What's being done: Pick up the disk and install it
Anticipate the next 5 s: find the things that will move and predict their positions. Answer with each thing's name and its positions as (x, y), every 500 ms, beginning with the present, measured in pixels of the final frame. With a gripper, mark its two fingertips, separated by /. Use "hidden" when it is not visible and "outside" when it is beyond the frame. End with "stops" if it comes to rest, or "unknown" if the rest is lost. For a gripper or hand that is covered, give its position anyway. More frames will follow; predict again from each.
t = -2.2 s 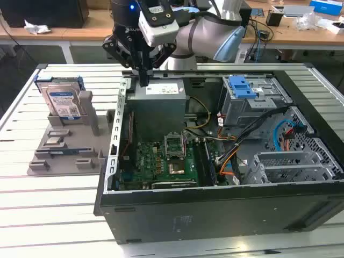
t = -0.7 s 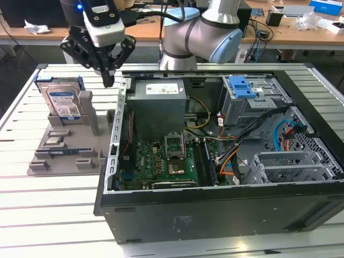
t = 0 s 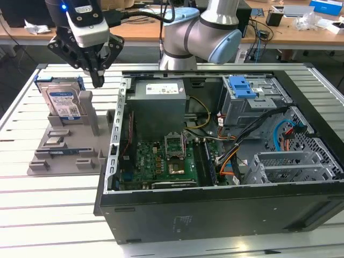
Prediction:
black two-finger gripper: (96, 88)/(101, 87) (89, 88)/(94, 87) (82, 88)/(86, 87) (74, 88)/(78, 87) (65, 88)/(70, 87) (57, 87)/(62, 86) (49, 86)/(53, 85) (43, 84)/(47, 83) (39, 81)/(44, 80) (37, 78)/(41, 76) (36, 76)/(40, 74)

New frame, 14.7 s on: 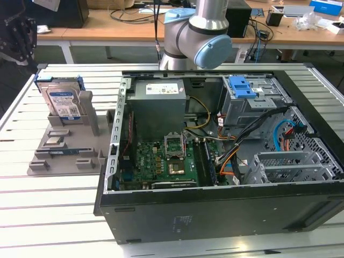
black two-finger gripper: (34, 74)/(37, 71) (33, 75)/(37, 70) (32, 76)/(37, 69) (32, 76)/(38, 68) (34, 77)/(40, 68) (36, 77)/(42, 68) (38, 77)/(44, 68) (40, 78)/(46, 68) (42, 81)/(48, 72) (45, 85)/(50, 76) (47, 89)/(52, 80)

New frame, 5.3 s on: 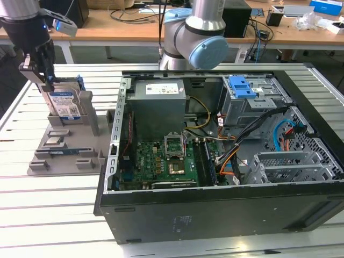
black two-finger gripper: (48, 91)/(53, 82) (50, 94)/(54, 84) (51, 97)/(55, 87) (51, 97)/(55, 88) (51, 97)/(55, 89) (51, 97)/(55, 90) (52, 97)/(54, 90) (52, 97)/(54, 91) (51, 96)/(54, 90) (50, 94)/(53, 89) (49, 92)/(52, 86)

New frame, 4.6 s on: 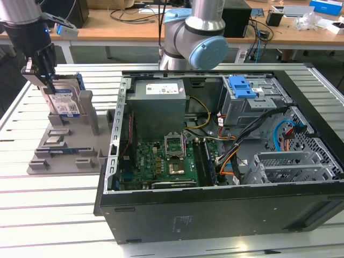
hard disk in blue caddy: (62, 96) (61, 94) (60, 91) (59, 89) (59, 86) (58, 83) (56, 79) (55, 74) (53, 70) (52, 65) (51, 62)
black two-finger gripper: (50, 94)/(53, 88) (49, 91)/(51, 85) (47, 88)/(50, 82) (46, 85)/(49, 79) (44, 82)/(47, 76) (42, 78)/(45, 72) (40, 74)/(43, 68) (38, 69)/(41, 63) (36, 64)/(39, 58) (33, 58)/(36, 53) (32, 55)/(35, 49)

